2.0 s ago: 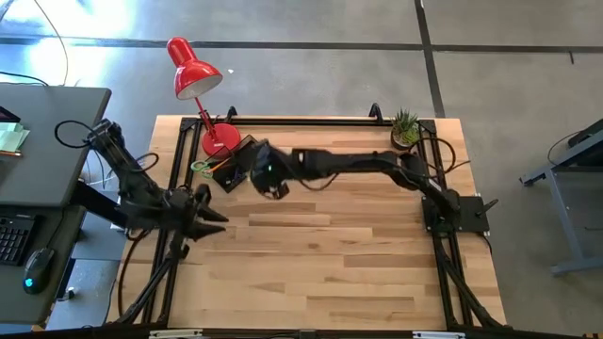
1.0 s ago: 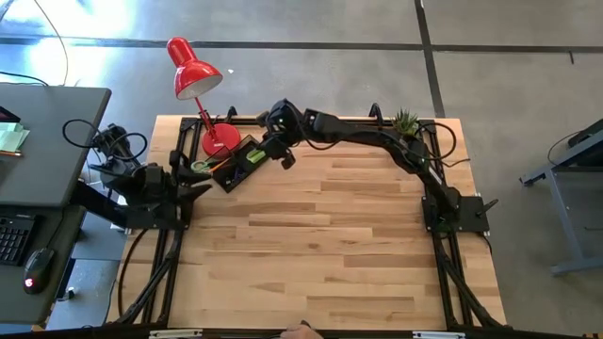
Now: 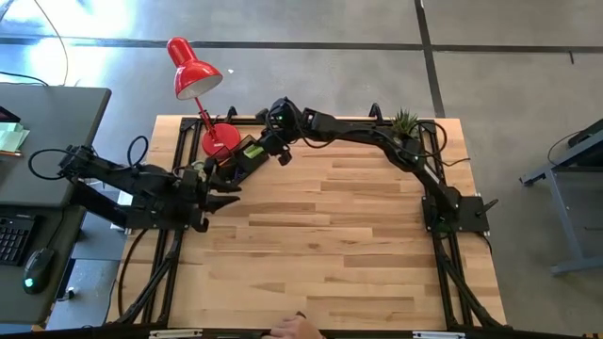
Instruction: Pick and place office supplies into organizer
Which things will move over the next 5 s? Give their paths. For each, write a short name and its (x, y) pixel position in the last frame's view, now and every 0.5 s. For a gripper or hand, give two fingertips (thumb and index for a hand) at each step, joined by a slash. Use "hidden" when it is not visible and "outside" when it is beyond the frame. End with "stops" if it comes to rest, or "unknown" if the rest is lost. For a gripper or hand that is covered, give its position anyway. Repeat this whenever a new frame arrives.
human hand: (281, 337)/(269, 331) (275, 337)/(262, 332) (272, 337)/(257, 332) (269, 337)/(255, 331) (269, 337)/(254, 330) (270, 337)/(256, 330) (283, 337)/(271, 333) (298, 337)/(289, 336) outside outside outside
robot's left gripper: (241, 191)/(240, 198) (241, 190)/(240, 198) (241, 190)/(240, 198) (241, 190)/(240, 197) (241, 190)/(240, 197) (242, 191)/(240, 198) (242, 191)/(240, 198) (242, 191)/(241, 198) (242, 179)/(244, 186) (252, 174)/(254, 181) (255, 167)/(258, 173)
robot's right gripper: (254, 145)/(254, 145) (251, 145)/(251, 145) (250, 145)/(250, 145) (249, 147)/(249, 147) (248, 147)/(248, 146) (251, 150)/(248, 144) (250, 153)/(247, 146) (258, 166)/(255, 160) (272, 159)/(270, 152) (309, 150)/(308, 143) (323, 150)/(325, 144)

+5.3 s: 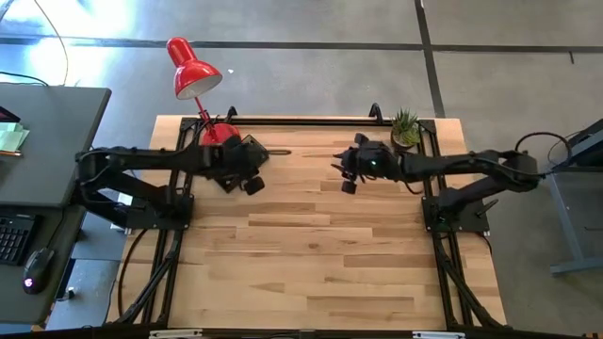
robot's left gripper: (258, 160)/(260, 165) (252, 149)/(254, 154) (253, 156)/(255, 160) (255, 156)/(257, 161) (253, 155)/(255, 160) (255, 157)/(255, 158) (251, 154)/(251, 154) (257, 154)/(257, 154) (255, 156)/(257, 160) (251, 153)/(254, 158) (250, 153)/(252, 157)

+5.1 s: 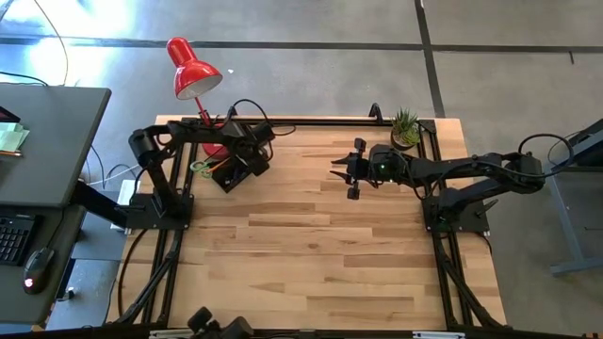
robot's left gripper: (248, 152)/(251, 157) (248, 155)/(251, 159) (245, 149)/(248, 154) (248, 160)/(251, 165) (251, 159)/(253, 164) (252, 162)/(252, 163) (251, 158)/(251, 158) (248, 160)/(248, 160) (244, 161)/(247, 168) stops

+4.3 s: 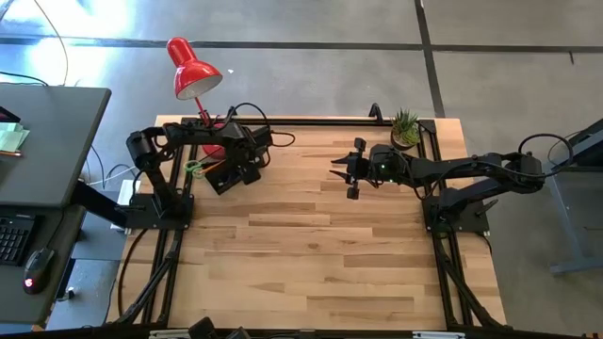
robot's left gripper: (241, 160)/(245, 168) (244, 166)/(247, 173) (246, 167)/(246, 167) (249, 162)/(249, 163) (256, 173)/(256, 173) (256, 165)/(256, 165) (249, 159)/(251, 164) (249, 155)/(253, 163) (249, 160)/(250, 160) (253, 169)/(253, 169) (249, 158)/(251, 161)

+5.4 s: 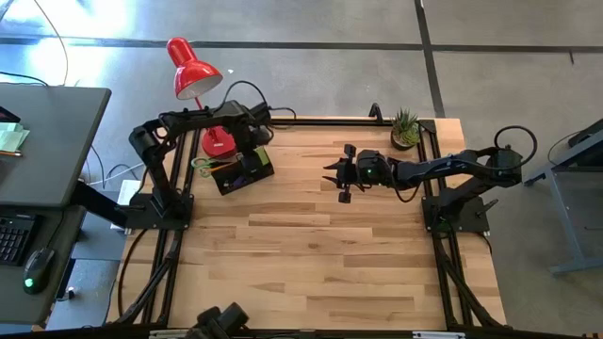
robot's left gripper: (249, 157)/(252, 164) (247, 152)/(248, 160) (252, 144)/(254, 152) (250, 137)/(252, 143) (251, 146)/(252, 151) (257, 144)/(258, 149) (255, 164)/(256, 169) (245, 152)/(246, 156) (241, 145)/(242, 150) stops

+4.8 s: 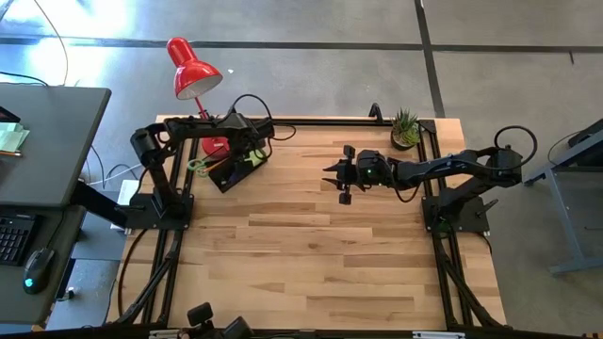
robot's left gripper: (237, 148)/(237, 153) (253, 153)/(254, 157) (282, 175)/(282, 178) (261, 182)/(261, 183) (240, 185)/(240, 185) (232, 195)/(232, 195) (237, 194)/(237, 194) (238, 196)/(238, 196) stops
robot's right gripper: (322, 178)/(323, 171) (321, 180)/(322, 173) (322, 180)/(323, 173) (328, 163)/(330, 159) (350, 176)/(350, 175) (371, 180)/(371, 180) (378, 183)/(378, 183) (378, 181)/(378, 181) (377, 180)/(377, 180) (375, 191)/(375, 191) (375, 193)/(375, 193)

